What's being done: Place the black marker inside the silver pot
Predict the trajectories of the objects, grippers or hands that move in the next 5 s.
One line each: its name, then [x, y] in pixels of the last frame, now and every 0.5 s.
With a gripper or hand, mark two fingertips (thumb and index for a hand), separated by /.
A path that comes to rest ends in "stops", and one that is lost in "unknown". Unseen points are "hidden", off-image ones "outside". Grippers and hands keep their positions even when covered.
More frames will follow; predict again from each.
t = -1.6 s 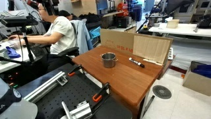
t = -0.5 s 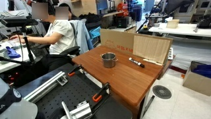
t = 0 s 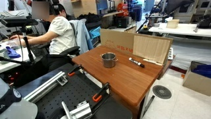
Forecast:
human hand on the left: [14, 40]/[10, 38] [14, 40]/[10, 38] [14, 40]/[10, 38] [14, 40]/[10, 38] [14, 40]/[10, 38] [15, 40]/[11, 38] [16, 41]/[13, 39] [16, 41]/[12, 40] [15, 42]/[11, 43] [36, 38]/[33, 39] outside
gripper: [58, 14]/[51, 15] [58, 14]/[51, 15] [58, 14]/[51, 15] [58, 14]/[51, 15] [58, 14]/[51, 15] [58, 14]/[51, 15] [58, 14]/[51, 15] [58, 14]/[51, 15] [60, 14]/[54, 12] [70, 19]/[68, 14] [81, 28]/[84, 20]

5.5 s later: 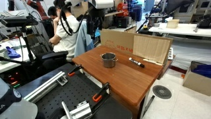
black and white marker: [136, 62] [136, 62] [136, 62] [136, 62] [136, 62] [136, 62] [136, 63] [136, 61] [132, 53] [119, 43] [104, 44]
human hand on the right: [58, 20]/[59, 17] [57, 21]/[57, 19] [57, 21]/[57, 20] [56, 22]/[57, 20] [56, 22]/[57, 20] [55, 23]/[56, 21] stops
gripper: [93, 39]/[100, 30] [105, 40]/[115, 33] [115, 47]/[125, 41] [122, 55]/[132, 49] [126, 60]/[135, 55] [129, 65]/[138, 60] [132, 66]/[137, 63] [134, 64]/[136, 63] [134, 54]/[135, 53] [118, 45]/[120, 43] [101, 47]/[102, 45]

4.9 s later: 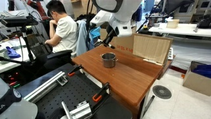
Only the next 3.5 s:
black and white marker: [106, 44] [98, 45] [99, 47] [104, 50] [105, 52] [107, 56] [108, 58] [108, 58]
gripper: [105, 46]/[106, 44] [97, 47]/[98, 45] [97, 49]/[99, 47] [103, 51]/[104, 50] [104, 54]/[105, 52] [103, 56]/[106, 54] [103, 57]/[109, 51] [104, 49]/[111, 42]

